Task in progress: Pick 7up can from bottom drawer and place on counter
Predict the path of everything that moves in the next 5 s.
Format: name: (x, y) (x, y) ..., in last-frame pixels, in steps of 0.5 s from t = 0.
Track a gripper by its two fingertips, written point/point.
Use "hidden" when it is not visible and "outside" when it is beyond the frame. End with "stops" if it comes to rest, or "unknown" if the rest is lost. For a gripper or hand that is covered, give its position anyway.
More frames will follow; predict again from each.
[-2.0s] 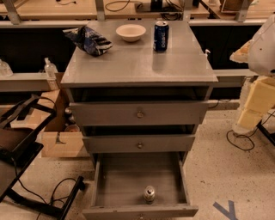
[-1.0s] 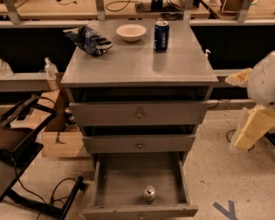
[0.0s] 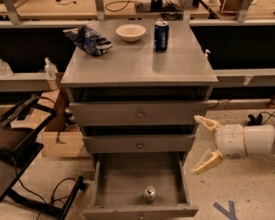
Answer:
robot gripper: (195, 117)/(192, 173) (191, 119)/(188, 173) (181, 126)/(178, 175) (174, 134)/(175, 180) (167, 143)/(171, 184) (166, 146)/(170, 186) (164, 154)/(167, 192) (161, 160)/(165, 196) (158, 165)/(162, 199) (154, 168)/(159, 201) (149, 171)/(155, 204)

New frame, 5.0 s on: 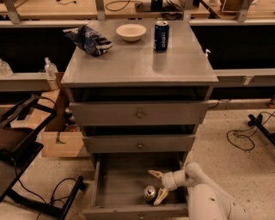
silver and green 7up can: (149, 195) (148, 191) (153, 185) (159, 178) (166, 172) (172, 154) (179, 137) (184, 124) (186, 109) (190, 85) (194, 63)
robot gripper: (149, 171)/(155, 204) (145, 178)/(148, 197) (148, 175)/(150, 190) (155, 168)/(155, 183) (162, 160)/(161, 176) (167, 141)/(166, 157) (173, 122)/(171, 139) (178, 109)/(177, 127) (181, 94)/(178, 110) (186, 69)/(182, 83) (190, 47)/(185, 59)

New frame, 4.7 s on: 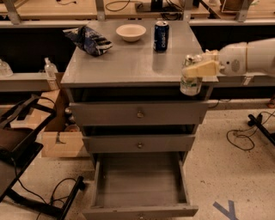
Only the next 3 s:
silver and green 7up can: (192, 75) (195, 56) (193, 50) (190, 49) (187, 50) (185, 52) (182, 54)
robot gripper: (188, 59)/(183, 72) (191, 42)/(186, 53) (190, 36)/(185, 46) (186, 36)/(182, 46) (184, 37)/(179, 47) (181, 39)/(177, 49) (179, 41)/(175, 51)

